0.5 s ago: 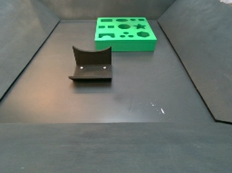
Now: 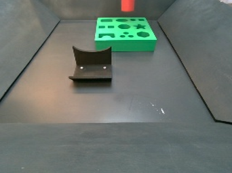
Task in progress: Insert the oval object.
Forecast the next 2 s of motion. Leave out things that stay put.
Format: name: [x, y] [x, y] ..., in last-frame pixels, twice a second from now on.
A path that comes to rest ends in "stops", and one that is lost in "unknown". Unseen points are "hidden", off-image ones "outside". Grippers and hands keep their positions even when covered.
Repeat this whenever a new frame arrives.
red oval peg: [128, 5] [123, 9] [122, 10] [123, 11] [123, 12]

